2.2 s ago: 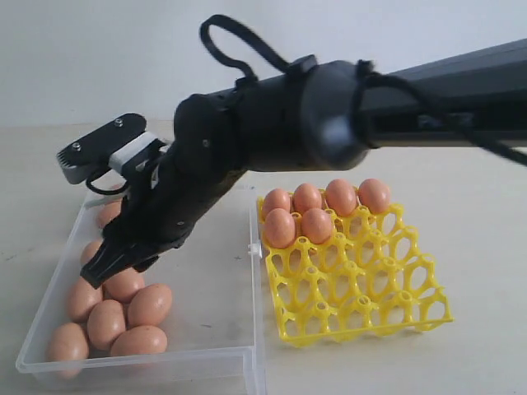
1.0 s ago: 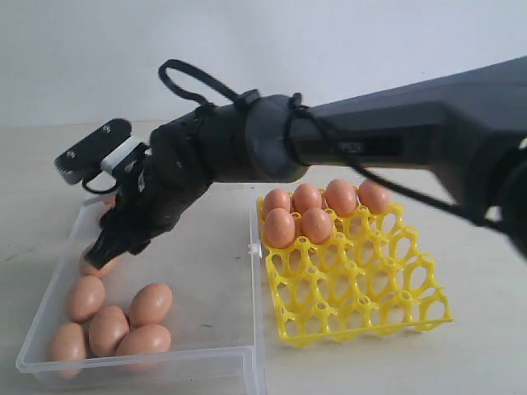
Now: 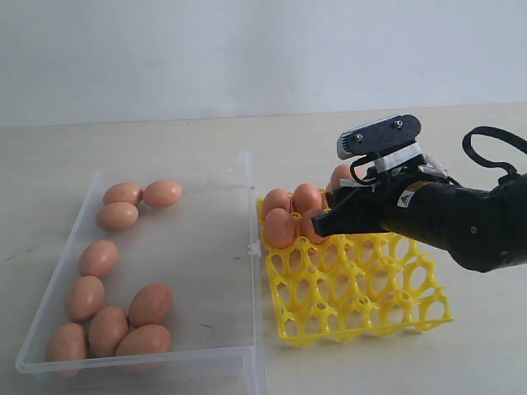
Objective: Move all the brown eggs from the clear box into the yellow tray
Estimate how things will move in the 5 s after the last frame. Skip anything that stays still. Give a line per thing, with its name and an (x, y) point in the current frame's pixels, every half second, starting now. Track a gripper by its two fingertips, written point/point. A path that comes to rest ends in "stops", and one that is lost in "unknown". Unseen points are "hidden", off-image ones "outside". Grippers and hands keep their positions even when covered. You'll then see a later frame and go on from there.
brown egg: (343, 180) (368, 198) (351, 220) stops
brown egg: (151, 305) (151, 305) (151, 305) (151, 305) (147, 306) (151, 303) (155, 291) (201, 261) (312, 203) (378, 172) (378, 182)
robot's right gripper: (328, 199)/(361, 186) (330, 221)/(373, 205) (256, 133)/(256, 133) (143, 274)/(196, 246) (124, 299)/(180, 279) (121, 316)/(174, 288) (128, 324)/(168, 300) (126, 192)/(167, 173) (304, 165)/(344, 153) (376, 166)/(418, 165) (372, 191)/(412, 190)

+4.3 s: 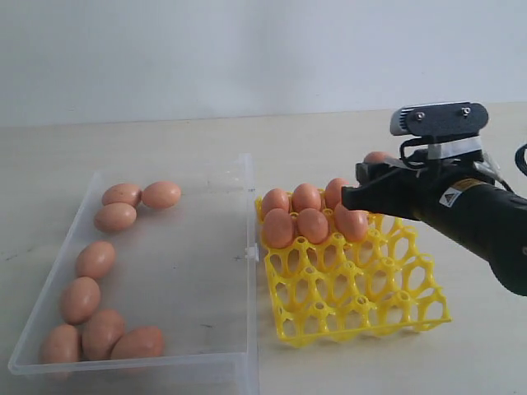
brown egg: (378, 168) (378, 178) (379, 188) (379, 197) (385, 218) (385, 218) (385, 218) (385, 218) (385, 218) (385, 218) hidden
brown egg: (103, 335) (103, 335) (103, 335) (103, 335) (103, 335) (103, 335) (103, 335) (102, 337) hidden hidden (255, 147)
brown egg: (138, 345) (138, 345) (138, 345) (138, 345) (138, 345) (138, 345) (138, 345) (138, 345) (122, 336) (108, 327) (105, 321)
robot's right gripper: (359, 170)/(401, 165) (375, 186)/(415, 185) (358, 193)/(397, 189) (364, 197)/(403, 195) (376, 131)/(414, 126) (143, 248)/(171, 231) (72, 315)/(122, 285) (77, 338)/(126, 307) (78, 351)/(120, 324) (124, 200)/(165, 178) (253, 175)/(289, 159)

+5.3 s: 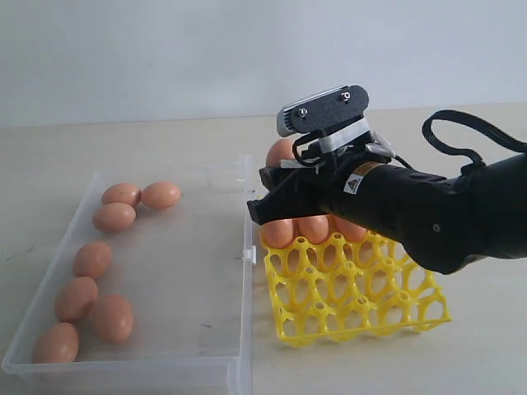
brown egg: (283, 156) (294, 196) (284, 220) (285, 232) (283, 229) (281, 249) (282, 256) stops
brown egg: (113, 318) (104, 323) (104, 324) (104, 324) (106, 322) (105, 323) (105, 323) (106, 324) (110, 324) hidden hidden
robot's right gripper: (262, 176)/(298, 160) (272, 222)/(306, 206) (273, 232)/(307, 213) (270, 254)/(303, 234) (264, 245)/(297, 225) (261, 245)/(300, 220) (186, 193)/(230, 170) (83, 316)/(129, 283) (88, 340)/(129, 307) (93, 245)/(129, 216) (222, 178)/(257, 157)

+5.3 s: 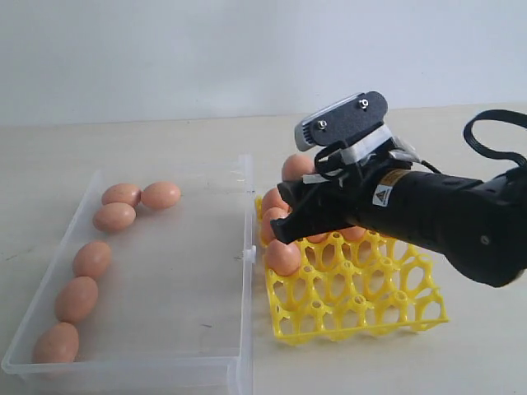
brown egg: (298, 171) (311, 191) (324, 211) (323, 219) (323, 249) stops
robot's right gripper: (280, 192)/(314, 173) (293, 230)/(325, 211) (305, 229)/(338, 210) (302, 229)/(336, 210) (303, 238)/(342, 207) (198, 179)/(198, 178) (77, 208)/(126, 188) (121, 228)/(132, 184) (110, 235)/(119, 192) (108, 234)/(119, 193) (110, 238)/(121, 197)

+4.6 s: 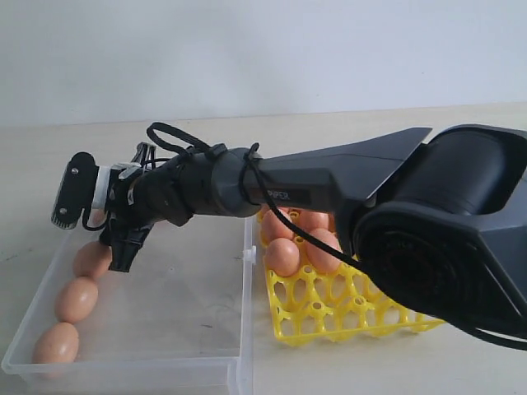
brown egg: (113, 217) hidden hidden (243, 143) (354, 198) (374, 217) (369, 220) (365, 224) (363, 233) (362, 242) (361, 249)
robot's right gripper: (109, 233)/(120, 191) (108, 237)/(120, 197) (110, 230)/(121, 195) (231, 161)/(266, 135) (342, 213)/(385, 199) (353, 230)/(396, 222) (344, 226)/(385, 218) (341, 233)/(386, 225) (353, 157)/(355, 157) (286, 210)/(286, 209) (146, 207)/(186, 186)

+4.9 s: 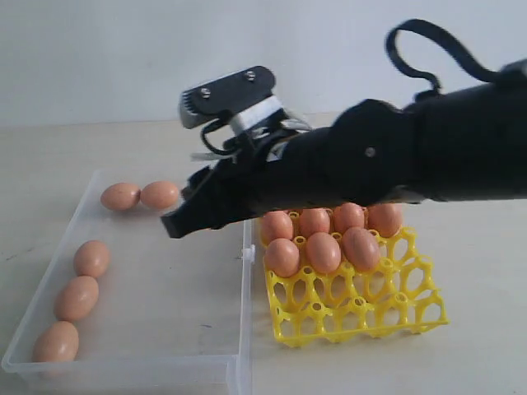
brown egg: (92, 260) (93, 260) (93, 260) (95, 259) (219, 207) (335, 176) (401, 224) (396, 239) (395, 247) stops
robot's right gripper: (181, 202)/(216, 182) (71, 232)/(118, 221) (68, 253)/(117, 242) (75, 265)/(119, 253) (116, 202)/(152, 189) (350, 198)/(389, 182) (378, 234)/(417, 226) (375, 248)/(420, 233) (348, 114)/(349, 114) (115, 216)/(159, 198) (49, 297)/(102, 282)

